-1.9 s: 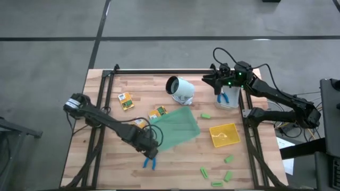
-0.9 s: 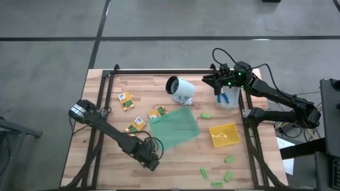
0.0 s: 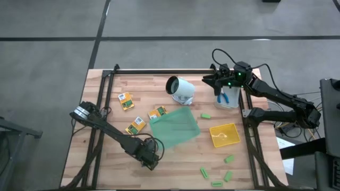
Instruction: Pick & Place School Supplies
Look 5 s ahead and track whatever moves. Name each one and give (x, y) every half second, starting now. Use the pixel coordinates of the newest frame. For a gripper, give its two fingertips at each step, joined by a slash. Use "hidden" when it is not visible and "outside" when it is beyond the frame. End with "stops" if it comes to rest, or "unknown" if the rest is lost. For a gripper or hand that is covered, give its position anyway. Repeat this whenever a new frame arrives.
blue-handled pliers: hidden hidden hidden (155, 129) (161, 108) (167, 91) (175, 89) (183, 86) (189, 84) stops
robot's left gripper: (144, 158)/(147, 161) (145, 160)/(147, 161) (139, 151)/(141, 153) (151, 123)/(152, 124) (156, 95)/(157, 97) (162, 86)/(163, 88) (169, 84)/(170, 86) (180, 80)/(181, 83) (188, 79)/(188, 81) stops
robot's right gripper: (202, 80)/(203, 78) (202, 80)/(203, 78) (202, 80)/(203, 78) (202, 80)/(203, 79) (199, 86)/(199, 84) (199, 86)/(199, 84) (198, 85)/(199, 81) (198, 88)/(198, 82) (197, 90)/(197, 84) (187, 91)/(187, 84) (185, 92)/(185, 86)

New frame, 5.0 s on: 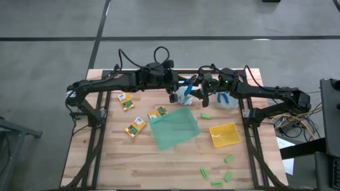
robot's left gripper: (187, 78)/(188, 81) (184, 73)/(184, 75) (185, 75)/(185, 77) (185, 75)/(185, 77) (185, 75)/(185, 78) (185, 75)/(185, 78) (184, 73)/(185, 79) (180, 69)/(183, 78) (168, 66)/(172, 75) (165, 67)/(169, 75) (165, 67)/(169, 75)
robot's right gripper: (185, 92)/(185, 86) (186, 96)/(185, 90) (186, 92)/(184, 85) (185, 90)/(184, 84) (185, 88)/(185, 86) (185, 88)/(185, 86) (185, 88)/(185, 87) (185, 88)/(185, 87) (185, 86)/(184, 85) (205, 75)/(206, 75) (222, 68)/(223, 68)

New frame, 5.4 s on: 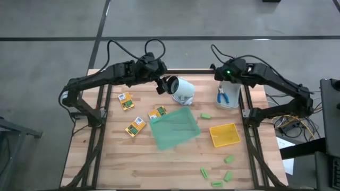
blue-handled pliers: hidden (232, 85) (231, 86) (229, 88) (229, 92) (228, 94) stops
robot's left gripper: (165, 67)/(169, 75) (164, 72)/(168, 81) (164, 73)/(167, 82) (164, 73)/(167, 82) (166, 72)/(169, 80) (167, 70)/(171, 79) (167, 70)/(171, 79) (167, 70)/(171, 79) (167, 70)/(171, 79) (165, 70)/(168, 79) (154, 75)/(158, 84)
robot's right gripper: (227, 75)/(228, 75) (224, 85)/(225, 85) (222, 89)/(224, 89) (223, 94)/(225, 94) (221, 96)/(223, 96) (223, 98)/(225, 98) (221, 97)/(225, 97) (221, 90)/(224, 90) (220, 79)/(222, 79) (211, 91)/(212, 89) (209, 94)/(210, 92)

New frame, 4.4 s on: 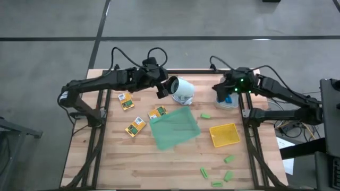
robot's left gripper: (166, 70)/(169, 79) (157, 73)/(160, 82) (143, 74)/(147, 84) stops

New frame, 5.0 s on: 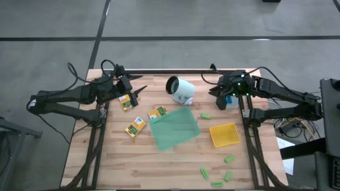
robot's right gripper: (209, 93)/(209, 91) (212, 93)/(213, 91) (208, 100)/(210, 97) (205, 108)/(207, 105) (205, 114)/(207, 111) (205, 117)/(207, 114) (205, 118)/(206, 114) stops

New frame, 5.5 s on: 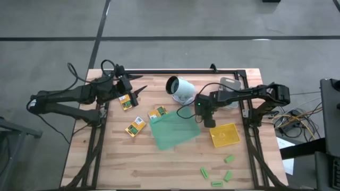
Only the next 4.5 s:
small green block: hidden hidden hidden hidden hidden hidden hidden (216, 115) (221, 131) (223, 136)
robot's right gripper: (202, 119)/(201, 116) (201, 119)/(201, 116) (203, 118)/(203, 115) (202, 118)/(202, 115) (202, 118)/(202, 115) (202, 115)/(202, 113) (204, 105)/(205, 102) (217, 117)/(217, 115) (221, 132)/(221, 130) (221, 136)/(222, 133)

